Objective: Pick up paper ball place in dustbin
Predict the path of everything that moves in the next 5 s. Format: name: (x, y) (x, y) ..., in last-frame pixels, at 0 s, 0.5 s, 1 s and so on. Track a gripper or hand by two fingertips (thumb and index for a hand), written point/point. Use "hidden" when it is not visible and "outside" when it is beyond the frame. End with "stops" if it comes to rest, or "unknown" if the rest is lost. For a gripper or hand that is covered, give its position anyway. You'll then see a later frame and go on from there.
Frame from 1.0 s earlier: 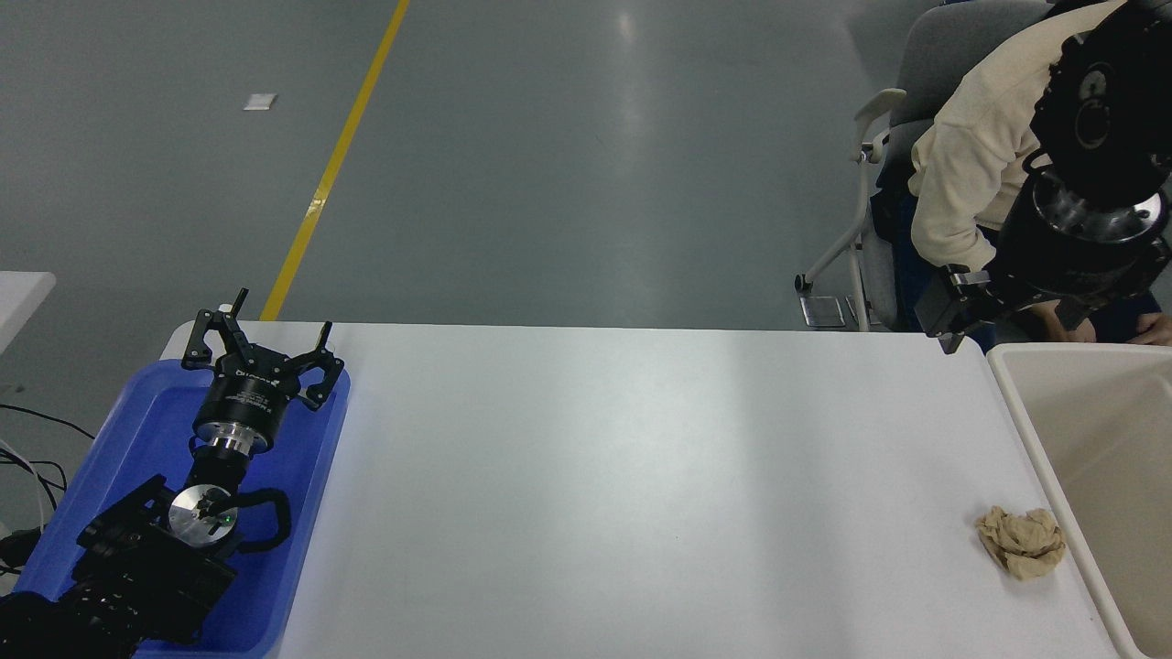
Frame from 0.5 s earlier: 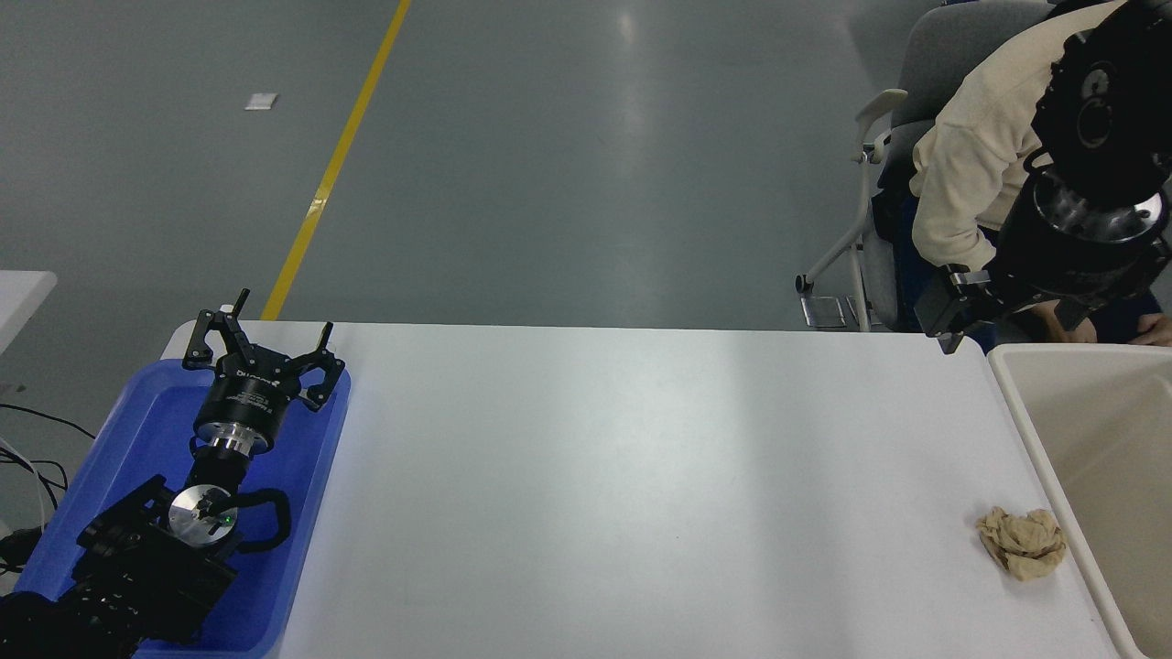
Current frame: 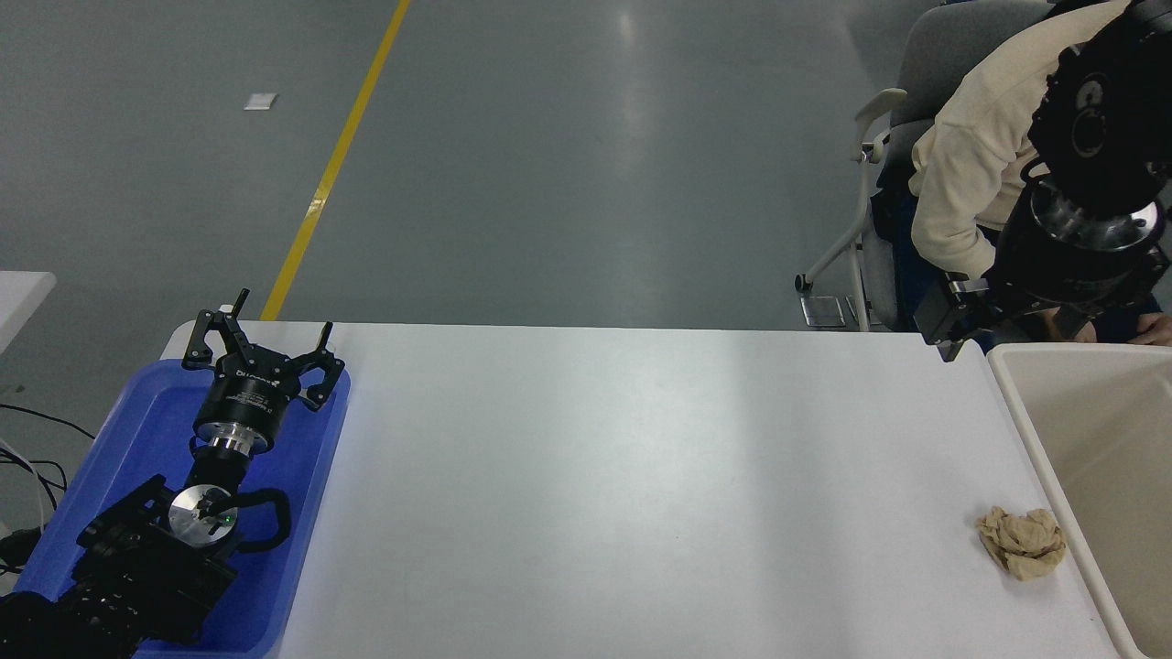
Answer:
robot's right gripper: (952, 348)/(1063, 329) (971, 333)/(1086, 314) (967, 312)/(1083, 308) (979, 352)/(1089, 355) (1043, 426)/(1139, 433) (1046, 466)/(1136, 482) (1033, 503)/(1116, 527) (1012, 516)/(1091, 543) (1028, 541)/(1028, 541) (1023, 544)/(1023, 544) (1015, 522)/(1015, 522)

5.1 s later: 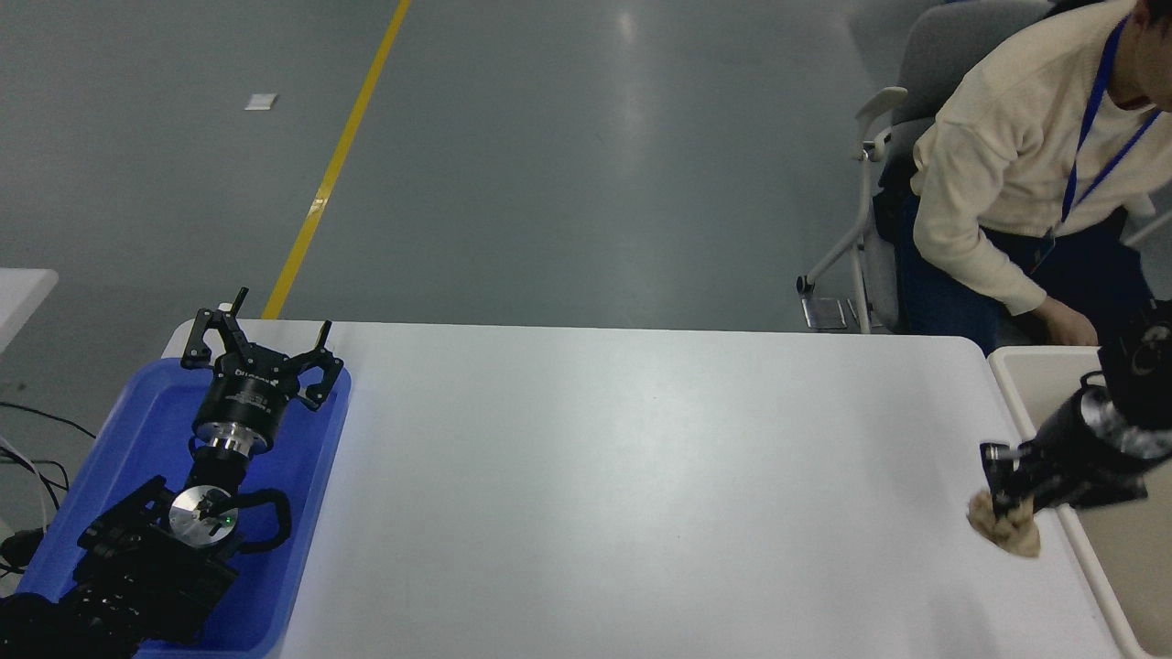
crumpled brown paper ball: (1005, 522) (1002, 342) (1039, 289) hidden hidden hidden hidden hidden (1155, 524) hidden hidden
left hand: (1093, 335)/(1090, 350) (1093, 331)/(1090, 346) (1093, 333)/(1090, 348) (1092, 331)/(1088, 346) (1095, 337)/(1091, 351) (1094, 334)/(1090, 349) (1093, 333)/(1090, 348) (1095, 335)/(1091, 348) (1093, 333)/(1090, 348) (1092, 333)/(1088, 348) (1066, 314)/(1060, 330)
right hand: (1141, 328)/(1132, 344) (1139, 326)/(1130, 341) (1141, 328)/(1132, 344) (1139, 324)/(1130, 339) (1141, 331)/(1133, 346) (1141, 327)/(1134, 342) (1141, 328)/(1134, 342) (1141, 328)/(1134, 342) (1139, 328)/(1132, 342) (1122, 334)/(1112, 347) (1032, 332)/(1022, 345)
robot's right gripper: (1011, 512)/(1011, 512) (1007, 340)/(1007, 340) (1047, 267)/(1047, 267) outside outside outside outside outside outside outside (1101, 337)/(1105, 409)

